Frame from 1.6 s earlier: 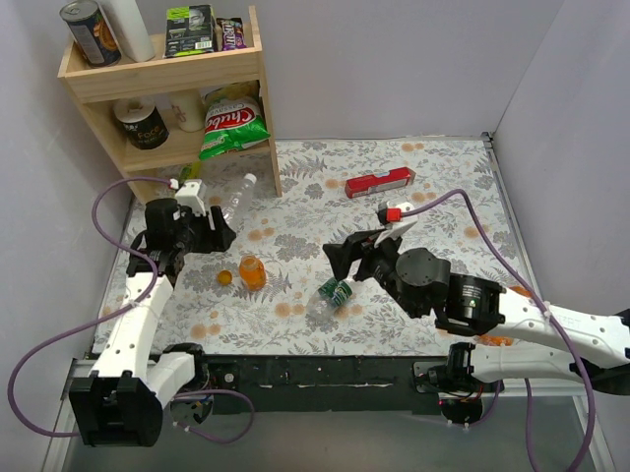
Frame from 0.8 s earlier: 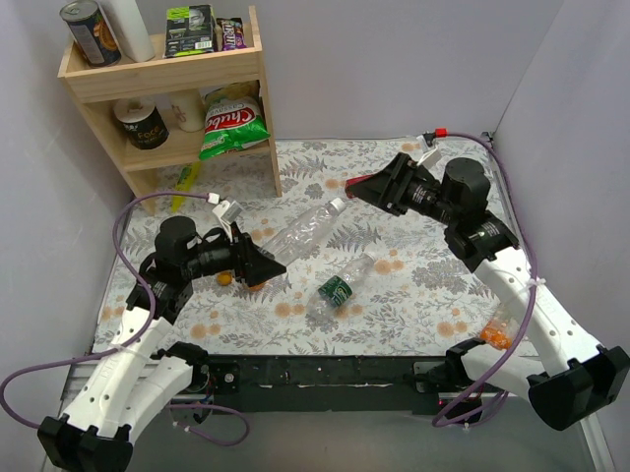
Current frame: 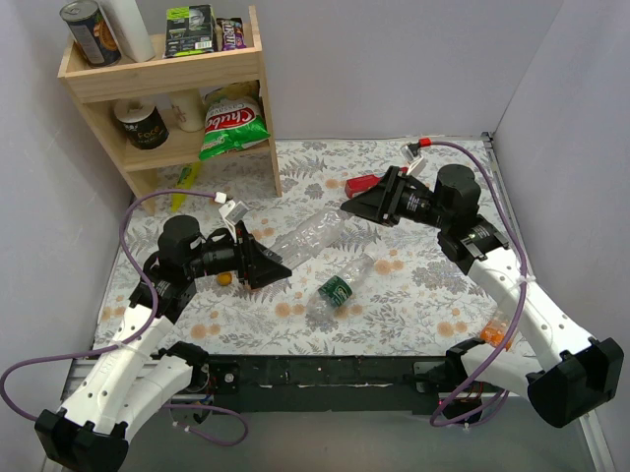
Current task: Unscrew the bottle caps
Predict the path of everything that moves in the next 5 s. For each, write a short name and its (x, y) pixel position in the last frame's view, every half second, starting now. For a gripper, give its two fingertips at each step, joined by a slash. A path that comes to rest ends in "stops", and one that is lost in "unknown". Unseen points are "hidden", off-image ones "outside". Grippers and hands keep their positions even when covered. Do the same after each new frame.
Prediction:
clear unlabeled plastic bottle: (305, 241) (308, 249) (311, 255) (313, 258) (315, 261) (314, 271) (313, 260) (315, 261) (314, 263) (314, 265) (323, 276)
small white bottle cap: (346, 211) (348, 217) (349, 221) (347, 222) (344, 223) (345, 229) (337, 223) (333, 221) (332, 220) (333, 220) (337, 224)
robot's left gripper: (283, 260)/(291, 271) (281, 254)/(296, 270) (295, 236)/(313, 258) (324, 262)/(336, 276) (330, 268)/(337, 278) (330, 284)/(328, 292) (320, 270)/(331, 279) (316, 266)/(331, 274) (315, 266)/(331, 274) (320, 269)/(334, 277) (340, 283)/(345, 293)
robot's right gripper: (342, 204)/(348, 208) (342, 210)/(346, 212) (347, 218)/(353, 220) (348, 220)/(354, 222) (345, 220)/(349, 219) (344, 233)/(343, 227) (346, 218)/(353, 216) (329, 216)/(339, 221) (327, 216)/(334, 219) (330, 215)/(334, 216) (337, 222)/(335, 217)

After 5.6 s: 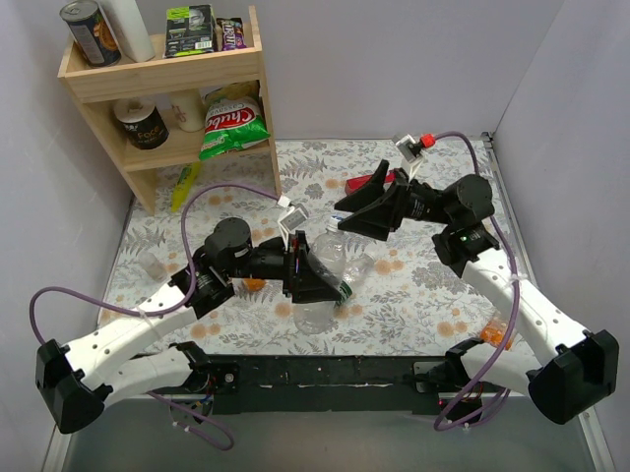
clear unlabeled plastic bottle: (322, 276) (321, 270) (321, 264) (321, 266) (320, 266) (318, 260) (315, 256) (322, 258) (329, 259) (331, 263) (318, 266)
robot's left gripper: (339, 284)/(342, 294) (328, 263)/(343, 272) (324, 262)/(340, 270) (329, 269)/(341, 278) (339, 284)/(339, 294) (328, 262)/(340, 272) (318, 260)/(334, 268) (325, 264)/(340, 273) (331, 265)/(347, 274) (336, 267)/(351, 274) (331, 272)/(334, 281)
robot's right gripper: (338, 221)/(335, 206) (333, 203)/(347, 200) (321, 206)/(333, 205) (325, 212)/(329, 211) (337, 225)/(335, 219) (339, 207)/(349, 206) (331, 212)/(346, 214) (326, 211)/(341, 213) (324, 208)/(339, 211) (327, 207)/(333, 207) (325, 213)/(325, 209)

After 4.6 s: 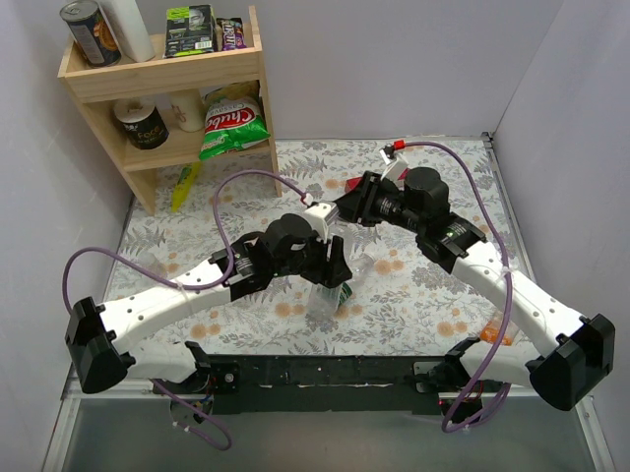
clear unlabeled plastic bottle: (331, 264) (316, 266) (306, 254) (307, 250) (312, 257) (315, 257) (318, 260) (320, 266) (311, 267) (302, 266) (287, 253)
small white bottle cap: (342, 212) (337, 218) (328, 206) (326, 203) (331, 211) (332, 212) (334, 215) (333, 218) (329, 215) (329, 211) (328, 223)
robot's left gripper: (336, 267)/(351, 274) (331, 273)/(333, 282) (319, 260)/(325, 267) (314, 258)/(327, 265) (316, 262)/(330, 269) (317, 261)/(332, 268) (321, 264)/(336, 272) (328, 271)/(341, 279) (327, 279)/(328, 288) (311, 269)/(322, 275) (295, 258)/(310, 262)
robot's right gripper: (326, 207)/(333, 207) (325, 214)/(325, 209) (335, 206)/(344, 200) (331, 208)/(343, 209) (329, 209)/(340, 210) (329, 208)/(340, 210) (330, 212)/(340, 215) (327, 215)/(333, 216) (321, 223)/(321, 217) (328, 207)/(339, 205) (328, 218)/(345, 220)

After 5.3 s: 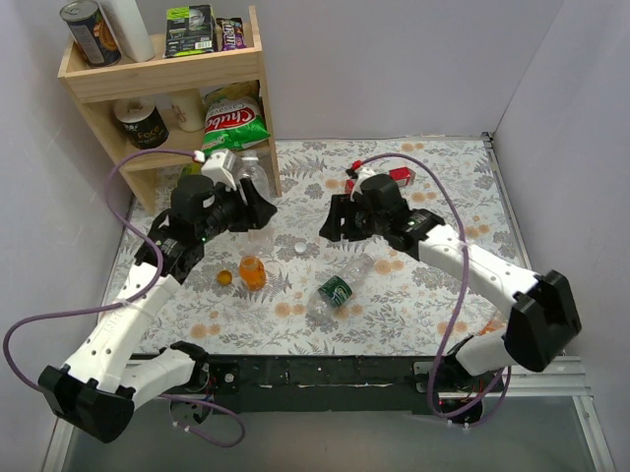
clear unlabeled plastic bottle: (256, 202) (235, 199) (235, 203) (235, 205) (232, 208) (239, 211) (265, 227) (284, 241) (295, 247) (331, 231) (331, 237)
small white bottle cap: (300, 247) (300, 247) (297, 253) (296, 257) (290, 272) hidden (289, 273) stops
robot's left gripper: (260, 209)/(276, 208) (237, 203)/(254, 201) (237, 209)/(254, 206) (235, 212)/(252, 210) (234, 213)/(251, 211) (238, 211)/(255, 211) (274, 229)/(287, 236) (294, 240)/(304, 251) (302, 246)/(312, 256) (282, 228)/(307, 242) (236, 219)/(267, 211)
robot's right gripper: (320, 233)/(338, 230) (290, 237)/(306, 230) (290, 252)/(305, 245) (293, 252)/(301, 247) (286, 274)/(293, 269) (291, 281)/(313, 269) (320, 171)/(346, 166) (291, 186)/(308, 182) (291, 204)/(297, 202) (334, 193)/(345, 190) (302, 220)/(312, 213)

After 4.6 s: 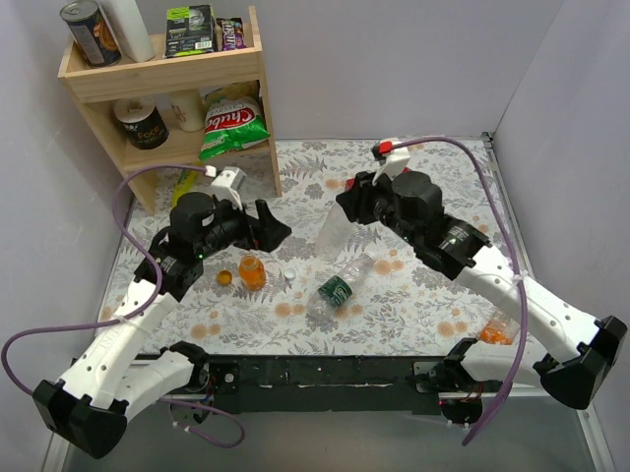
clear unlabeled plastic bottle: (337, 228) (329, 240) (321, 252) (319, 255) (319, 255) (319, 255) (319, 255) (319, 255) (319, 255) (319, 255) hidden
plastic bottle with green label: (340, 286) (340, 286) (340, 286) (340, 286) (340, 286) (340, 286) (338, 287) (337, 289) (341, 296) (363, 301) (373, 285)
robot's left gripper: (262, 222)/(291, 228) (234, 219)/(265, 211) (232, 221)/(264, 213) (233, 219)/(266, 213) (235, 220)/(267, 214) (233, 220)/(266, 216) (235, 222)/(268, 219) (238, 222)/(271, 220) (237, 224)/(270, 221) (250, 228)/(277, 234) (319, 250)/(341, 266)
robot's right gripper: (338, 197)/(349, 193) (297, 221)/(307, 214) (300, 235)/(310, 228) (298, 242)/(321, 227) (298, 241)/(326, 224) (371, 204)/(401, 211) (373, 261)/(393, 278) (358, 259)/(375, 277) (357, 261)/(368, 273) (378, 261)/(387, 267) (389, 224)/(399, 227)

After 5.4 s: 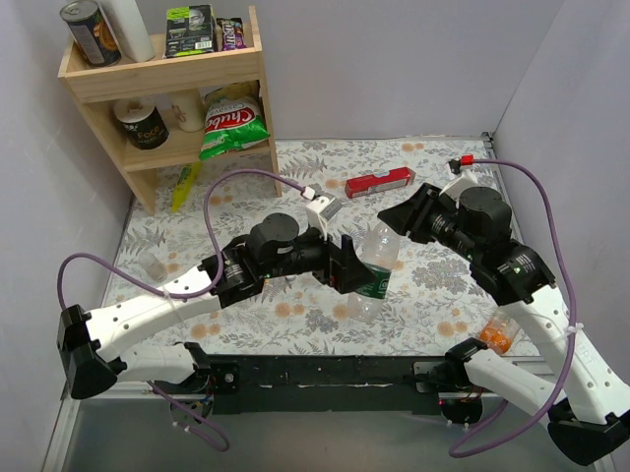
plastic bottle with green label: (374, 267) (371, 267) (363, 266) (362, 267) (353, 269) (337, 276) (337, 265) (338, 260) (337, 260) (336, 262) (340, 266)
robot's left gripper: (353, 261)/(377, 276) (373, 268)/(386, 276) (367, 268)/(378, 275) (364, 269)/(375, 277) (354, 271)/(362, 280) (345, 282)/(345, 292) (337, 260)/(344, 268) (338, 264)/(348, 272) (339, 264)/(350, 272) (338, 265)/(349, 272) (345, 278)/(351, 286)
robot's right gripper: (381, 213)/(390, 216) (380, 210)/(387, 213) (378, 205)/(396, 212) (375, 205)/(385, 209) (366, 209)/(371, 209) (355, 222)/(355, 215) (361, 206)/(370, 199) (368, 195)/(381, 198) (359, 205)/(369, 207) (356, 205)/(361, 206) (349, 209)/(351, 205)

